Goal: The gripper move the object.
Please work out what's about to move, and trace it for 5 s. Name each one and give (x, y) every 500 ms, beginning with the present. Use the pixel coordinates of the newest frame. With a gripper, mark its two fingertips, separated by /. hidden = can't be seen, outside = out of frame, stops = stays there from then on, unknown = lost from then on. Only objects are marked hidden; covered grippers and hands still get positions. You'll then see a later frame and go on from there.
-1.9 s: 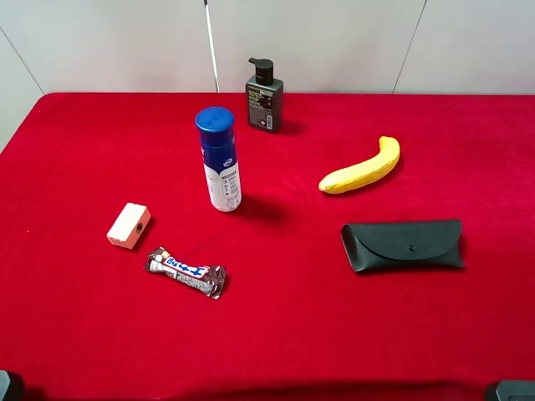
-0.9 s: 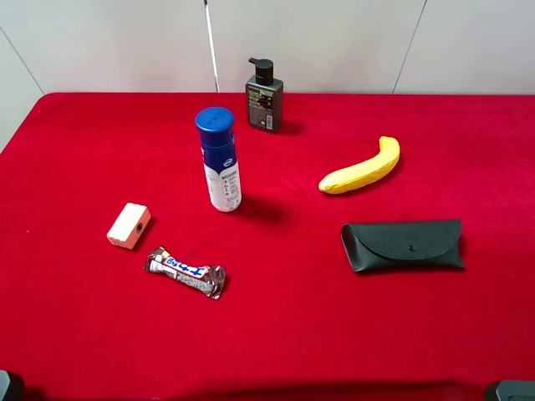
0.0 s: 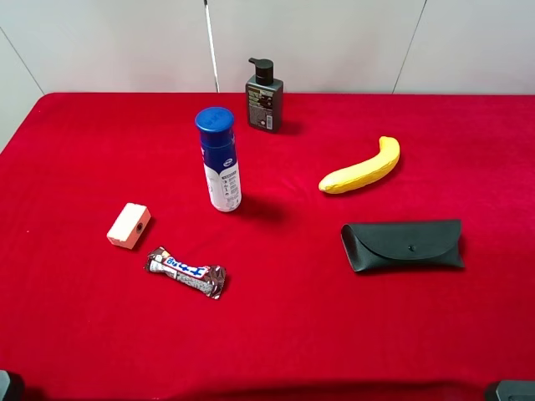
black robot gripper: outside outside outside outside (38, 33)/(42, 24) (113, 8)/(118, 2) (188, 19)/(195, 15) (224, 47)/(229, 33) (243, 73)/(250, 56) (256, 92)/(262, 72) (264, 112)/(269, 90)

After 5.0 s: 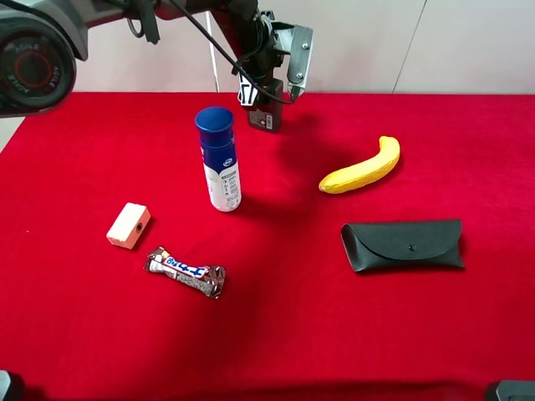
dark pump bottle: (264, 99) (264, 99) (262, 99) (261, 99) (249, 84) (229, 57) (209, 30) (161, 62) (110, 97) (121, 104) (133, 110)
black robot gripper: (264, 112)/(269, 90) (261, 116)/(267, 95) (257, 119)/(263, 102) (256, 120)/(261, 107) (245, 101)/(250, 89) (226, 68)/(231, 56) (206, 35)/(212, 23) (163, 72)/(167, 59) (118, 111)/(120, 98) (127, 118)/(130, 105) (137, 126)/(139, 113)

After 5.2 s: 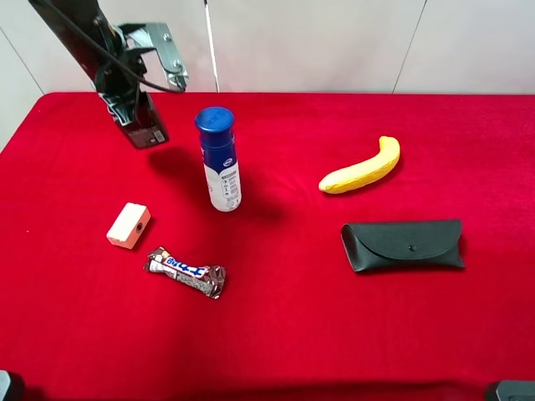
dark pump bottle: (137, 113) (142, 122) (144, 124) stops
black robot gripper: (140, 129)/(143, 116) (147, 138)/(149, 126) (149, 141)/(150, 128) (148, 142)/(152, 125) (146, 139)/(154, 119) (134, 116)/(146, 99) (106, 73)/(130, 65) (53, 22)/(83, 23) outside outside outside

